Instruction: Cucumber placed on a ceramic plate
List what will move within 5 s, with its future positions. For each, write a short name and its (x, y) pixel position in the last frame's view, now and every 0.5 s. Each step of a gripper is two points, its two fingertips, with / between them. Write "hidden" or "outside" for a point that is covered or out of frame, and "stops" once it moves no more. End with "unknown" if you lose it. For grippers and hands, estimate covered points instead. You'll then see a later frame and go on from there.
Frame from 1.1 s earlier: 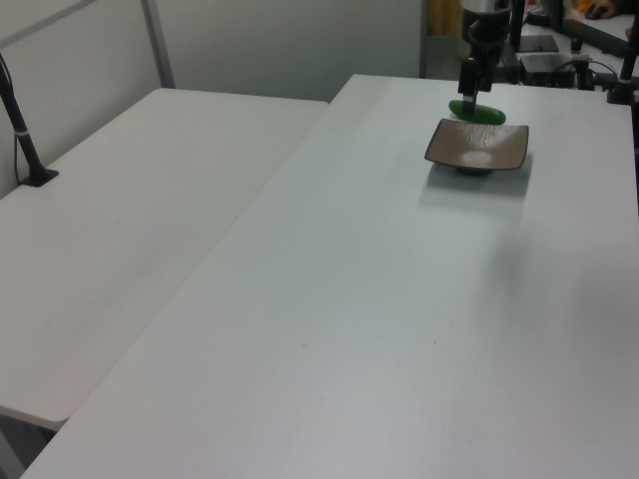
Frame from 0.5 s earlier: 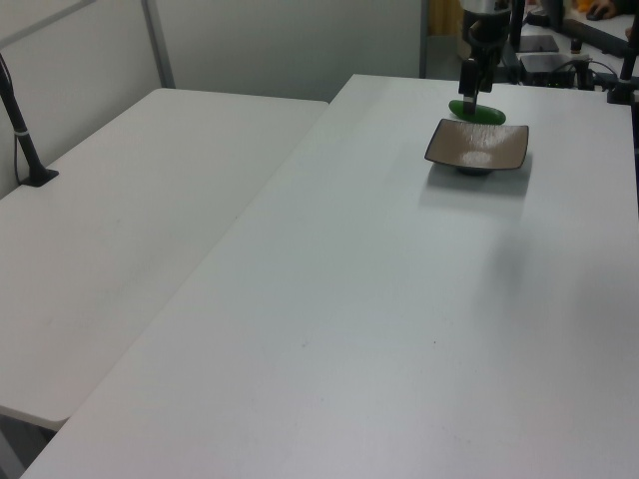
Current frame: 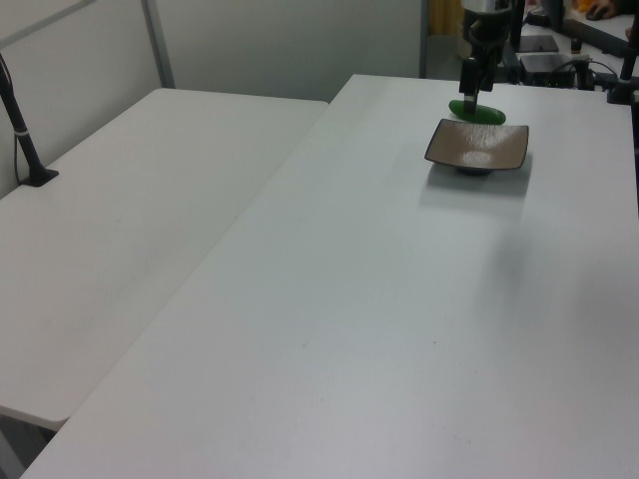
green cucumber: (477, 113) (477, 113) (477, 113) (477, 113) (477, 113) (477, 113) (477, 113) (474, 110) (471, 87) (469, 92) (473, 128)
gripper: (486, 93)/(470, 113) (497, 74)/(480, 92) (503, 57)/(481, 73) (507, 54)/(481, 68) (499, 80)/(474, 94) (491, 104)/(468, 120) (489, 109)/(470, 122) (485, 113)/(474, 121) (480, 83)/(469, 91) (481, 85)/(470, 93) (480, 121)/(470, 130)

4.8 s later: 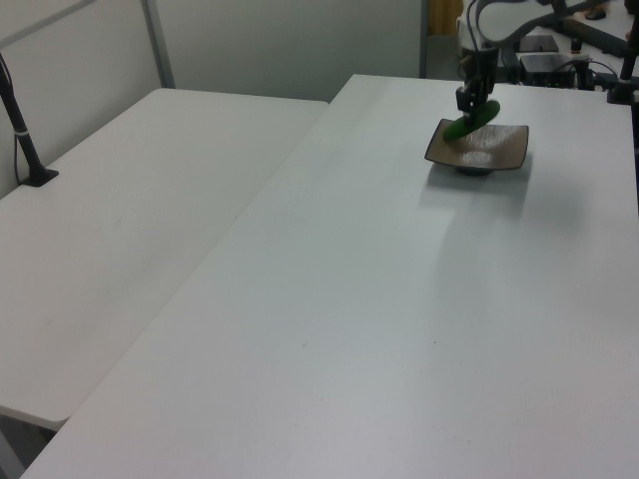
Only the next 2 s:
green cucumber: (471, 121) (476, 137) (478, 148) stops
gripper: (479, 116)/(470, 124) (484, 113)/(466, 130) (482, 97)/(461, 114) (474, 99)/(455, 118) (480, 90)/(465, 111)

